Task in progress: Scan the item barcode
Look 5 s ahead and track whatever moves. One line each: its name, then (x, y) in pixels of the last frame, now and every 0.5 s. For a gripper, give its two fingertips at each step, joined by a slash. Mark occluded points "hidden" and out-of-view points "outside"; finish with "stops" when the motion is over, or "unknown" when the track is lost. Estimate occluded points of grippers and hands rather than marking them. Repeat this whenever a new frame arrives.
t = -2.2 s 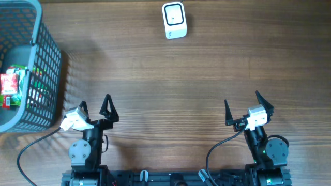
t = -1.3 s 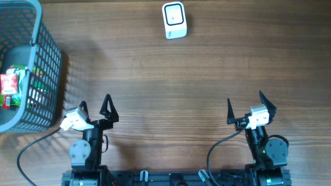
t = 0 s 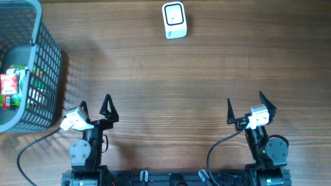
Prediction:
robot's left gripper: (85, 102)/(107, 96) (85, 102)/(107, 96) (87, 103)/(109, 97) (77, 110)/(103, 101) (46, 78)/(82, 66) (3, 70)/(40, 53) outside outside outside outside outside

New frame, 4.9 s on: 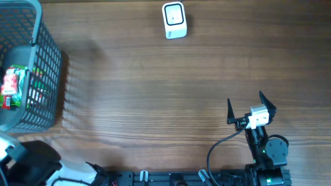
jar with green lid: (37, 89) (37, 89) (37, 89) (37, 89) (37, 89) (37, 89) (37, 89) (37, 89) (11, 76) hidden (39, 58)
robot's left gripper: outside/(2, 72) outside/(3, 84) outside/(17, 81) (12, 82)/(35, 80) (25, 86)/(47, 86) (32, 91)/(50, 91) (36, 94)/(53, 94) (39, 95)/(51, 95) (0, 74)/(18, 76) outside (30, 52)/(54, 57)

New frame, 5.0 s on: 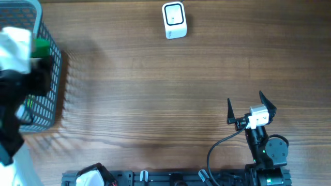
jar with green lid: (39, 58) (122, 60) (158, 70) (179, 81) (183, 86) stops
robot's left gripper: (30, 52)/(54, 57) (121, 55)/(136, 63) (161, 69)/(173, 76) (181, 77)/(190, 85) (177, 80)/(193, 93) (177, 49)/(197, 64) (41, 18)/(79, 24) outside outside outside/(9, 78) outside/(27, 77)

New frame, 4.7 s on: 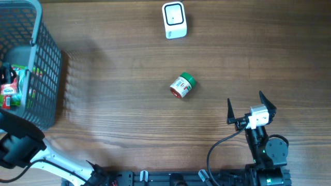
green snack bag: (21, 87) (21, 87) (21, 87) (22, 87) (23, 87) (24, 87) (24, 87) (25, 87) (25, 86) (25, 86) (16, 78)
light teal packet: (17, 85) (17, 85) (17, 85) (19, 85) (22, 85) (24, 85) (25, 85) (26, 84) (27, 84) (25, 83) (14, 72)
thin red stick packet: (8, 88) (8, 88) (8, 88) (11, 88) (15, 88) (17, 88) (19, 88) hidden hidden hidden hidden
robot's left gripper: outside/(15, 75) (2, 79)/(29, 78) (4, 81)/(31, 80) (5, 85)/(32, 82) (10, 88)/(36, 85) (10, 88)/(36, 85) (12, 89)/(38, 85) (14, 89)/(39, 84) (18, 90)/(42, 84) (27, 86)/(30, 85) (23, 84)/(26, 84)

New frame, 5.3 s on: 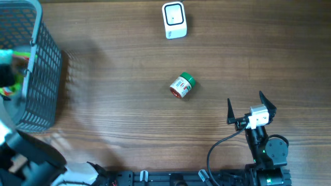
green snack bag: (11, 74) hidden (7, 25) (48, 48) (88, 71) (129, 95) stops
light teal packet: (7, 66) hidden (2, 22) (45, 42) (87, 63) (130, 83) stops
thin red stick packet: (8, 76) hidden hidden hidden hidden hidden (97, 80) (97, 80) hidden (94, 80) (94, 80)
robot's left gripper: outside/(2, 70) outside outside (67, 66)/(73, 66) (101, 68)/(105, 68) (113, 73)/(134, 78) (124, 79)/(129, 80) (114, 76)/(136, 84) (122, 62)/(145, 79) (118, 61)/(142, 77) (118, 61)/(141, 77)
robot's right gripper: (228, 99)/(257, 92) (228, 99)/(257, 92) (228, 99)/(257, 92) (228, 99)/(257, 92) (228, 99)/(257, 92) (228, 99)/(257, 92) (228, 99)/(257, 92) (228, 99)/(257, 92) (228, 99)/(257, 92) (227, 100)/(256, 92) (216, 107)/(241, 95)

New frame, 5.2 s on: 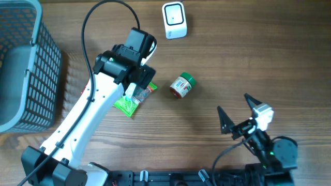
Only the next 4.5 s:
light teal packet: (131, 85) (131, 85) (131, 85) (131, 85) (131, 85) (131, 85) (131, 85) (130, 87) (125, 95) (123, 98)
small pink-red packet: hidden hidden hidden (149, 41) (149, 41) (149, 40) (149, 41) (144, 48) (134, 64) hidden
robot's left gripper: (121, 58)/(145, 74) (132, 66)/(157, 76) (106, 43)/(129, 41) (124, 33)/(146, 40) (131, 38)/(149, 47) (135, 36)/(152, 45) (144, 44)/(153, 48) (137, 57)/(147, 59) (123, 81)/(135, 80) (119, 82)/(138, 80)
robot's right gripper: (218, 108)/(243, 95) (212, 92)/(234, 80) (203, 87)/(221, 86) (214, 91)/(236, 96) (230, 86)/(252, 95) stops

